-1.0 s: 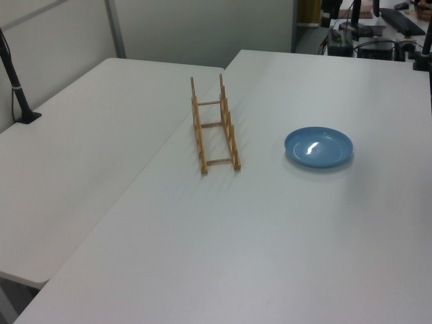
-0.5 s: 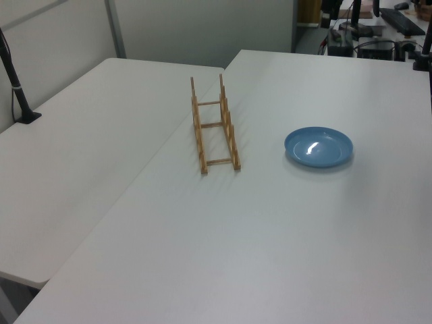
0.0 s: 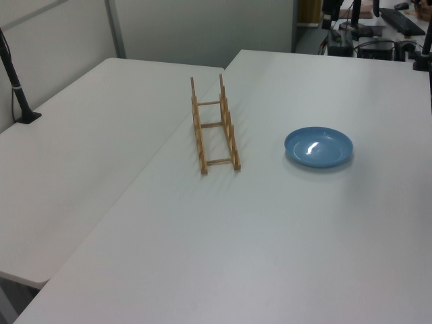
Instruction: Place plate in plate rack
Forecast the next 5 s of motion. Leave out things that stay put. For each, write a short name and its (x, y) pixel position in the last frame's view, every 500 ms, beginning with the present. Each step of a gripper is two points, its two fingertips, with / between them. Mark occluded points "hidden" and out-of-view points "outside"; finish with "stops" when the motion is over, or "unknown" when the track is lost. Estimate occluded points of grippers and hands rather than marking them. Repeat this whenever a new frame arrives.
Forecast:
blue plate: (319, 147) (319, 147) (319, 147) (319, 147) (305, 146) (291, 131) (276, 83) (253, 54) (225, 56) (211, 78) (208, 83)
gripper: (333, 22)/(326, 30) (337, 39)/(339, 52) (324, 97)/(321, 111) (310, 126)/(305, 137) (307, 132)/(306, 134) (300, 116)/(299, 117) (291, 55)/(290, 56) (276, 28)/(275, 29) (251, 36)/(250, 36) (237, 62)/(236, 63) (235, 66)/(234, 67)

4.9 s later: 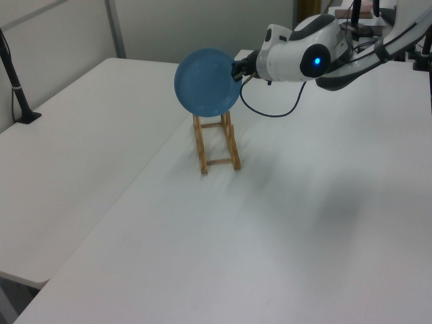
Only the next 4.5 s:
blue plate: (208, 82) (209, 89) (207, 88) (210, 87) (209, 99) (205, 102) stops
wooden plate rack: (214, 128) (207, 129) stops
gripper: (236, 65)/(234, 66) (235, 71)/(234, 72) (236, 71)/(234, 72) (240, 73)/(239, 74) (237, 86)/(236, 87) (234, 91)/(232, 93) (245, 81)/(224, 89) (261, 69)/(233, 75) (312, 48)/(287, 58) (327, 34)/(314, 46)

